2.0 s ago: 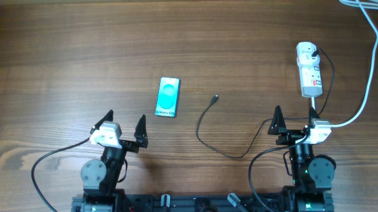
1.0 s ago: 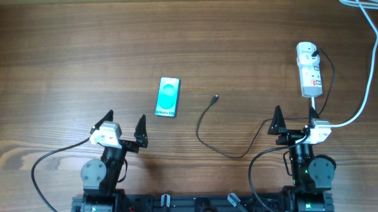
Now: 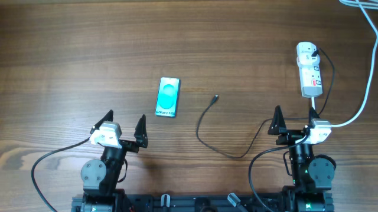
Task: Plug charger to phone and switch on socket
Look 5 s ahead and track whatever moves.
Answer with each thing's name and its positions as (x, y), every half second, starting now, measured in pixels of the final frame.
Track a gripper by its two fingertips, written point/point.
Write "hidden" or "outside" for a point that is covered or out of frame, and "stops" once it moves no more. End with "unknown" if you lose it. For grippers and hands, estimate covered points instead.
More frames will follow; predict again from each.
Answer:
robot's left gripper: (113, 111)/(143, 115) (113, 111)/(143, 115) (113, 111)/(143, 115) (108, 104)/(139, 108) (127, 58)/(157, 59) (156, 74)/(183, 73) (155, 94)/(181, 92) (156, 97)/(181, 95) (157, 96)/(177, 96) (163, 97)/(183, 98) (165, 99)/(182, 98)

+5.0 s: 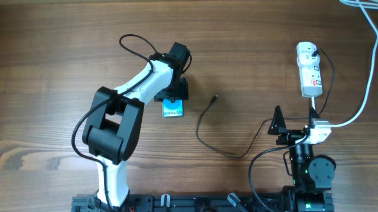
blue Galaxy S25 phone: (172, 97) (172, 96) (178, 83) (181, 79) (187, 75) (192, 70) (191, 65) stops
robot's left gripper: (165, 99)/(182, 98) (165, 97)/(182, 97) (175, 84)/(192, 82) (178, 81)/(193, 73) (185, 81)/(195, 66) (195, 80)/(201, 62) (196, 75)/(201, 55) stops
robot's right gripper: (278, 107)/(309, 108) (278, 107)/(309, 108) (278, 107)/(309, 108) (278, 107)/(309, 108) (278, 107)/(309, 108) (278, 107)/(309, 108) (278, 107)/(309, 108) (278, 107)/(309, 108) (277, 107)/(306, 108) (262, 108)/(288, 104) (262, 96)/(290, 93)

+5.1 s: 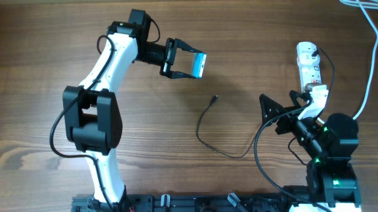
blue Galaxy S25 phone: (191, 64) (190, 65) (185, 70) (160, 77) (155, 77) (156, 77) (160, 77) (166, 76) (178, 81) (186, 91) (206, 70)
robot's left gripper: (196, 74)/(200, 54) (196, 74)/(200, 54) (187, 79)/(193, 62) (151, 83)/(161, 69) (148, 83)/(158, 69) (148, 83)/(158, 69) (156, 84)/(165, 69) (163, 84)/(170, 69) (179, 89)/(187, 74) (190, 81)/(190, 81) (187, 70)/(189, 67)
robot's right gripper: (262, 96)/(290, 92) (260, 91)/(288, 87) (245, 82)/(265, 83) (229, 90)/(238, 94) (214, 99)/(221, 102) (211, 99)/(217, 102) (194, 84)/(198, 86) (184, 82)/(189, 84) (180, 83)/(185, 85) (186, 87)/(187, 87) (208, 69)/(208, 69)

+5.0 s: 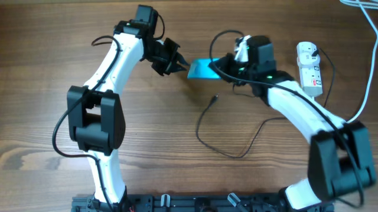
blue Galaxy S25 phone: (208, 68) (227, 45) (220, 46) (212, 48) (212, 49) (207, 52) (192, 65) (184, 61) (176, 58) (170, 55) (170, 55)
robot's left gripper: (188, 68)/(190, 65) (202, 53)/(204, 48) (207, 50)/(210, 42) (214, 52)/(216, 46) (214, 48)/(214, 47) (208, 48)/(208, 48) (195, 63)/(195, 63) (175, 51)/(176, 51) stops
robot's right gripper: (211, 65)/(211, 65) (234, 43)/(234, 44) (224, 45)/(224, 46) (215, 48)/(215, 48) (215, 47)/(215, 48) (217, 36)/(220, 58) (233, 54)/(251, 68) (222, 73)/(235, 82) (213, 88)/(221, 93) (210, 94)/(214, 96) (211, 100)/(215, 103)

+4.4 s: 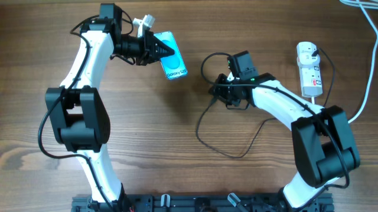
blue Galaxy S25 phone: (170, 55) (170, 55) (170, 54) (170, 54) (170, 54) (170, 54) (170, 54) (171, 53) (174, 51) (178, 56) (177, 59)
black charging cable: (262, 125) (262, 124) (262, 123) (269, 123) (272, 124) (271, 124) (270, 123) (264, 117) (259, 116) (253, 116) (253, 116)
robot's left gripper: (173, 53)/(173, 53) (172, 52)/(173, 52) (172, 52)/(173, 52) (172, 52)/(173, 52) (172, 52)/(173, 52) (172, 52)/(173, 52) (172, 52)/(173, 52) (174, 51)/(174, 51) (180, 48)/(180, 48) (183, 54)/(183, 54) (182, 57)/(182, 57)
robot's right gripper: (210, 91)/(216, 95) (211, 100)/(215, 102) (211, 99)/(211, 99) (212, 86)/(213, 86) (221, 86)/(222, 86) (218, 89)/(220, 89) (216, 90)/(216, 90) (209, 84)/(209, 84) (190, 93)/(190, 93) (185, 95)/(185, 95) (185, 95)/(185, 95)

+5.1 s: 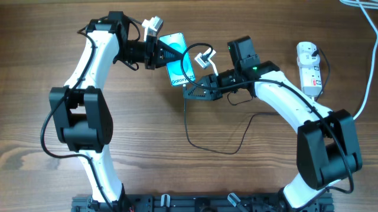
blue Galaxy S25 phone: (177, 59) (175, 56) (174, 53) (174, 52) (178, 54) (173, 53) (177, 53) (178, 53) (180, 53) (182, 57) (183, 62)
robot's left gripper: (182, 57)/(182, 57) (180, 55)/(180, 55) (183, 51)/(183, 50) (179, 49)/(179, 48) (182, 51)/(182, 51) (177, 50)/(177, 50) (182, 51)/(182, 51) (183, 50)/(183, 50) (185, 51)/(185, 51) (186, 52)/(186, 51) (187, 59)/(187, 58)
robot's right gripper: (185, 95)/(185, 95) (189, 91)/(189, 91) (190, 90)/(190, 90) (188, 89)/(188, 89) (187, 89)/(187, 89) (187, 90)/(187, 90) (187, 90)/(187, 90) (187, 88)/(187, 88) (190, 87)/(190, 87) (190, 86)/(190, 86) (193, 80)/(192, 80)

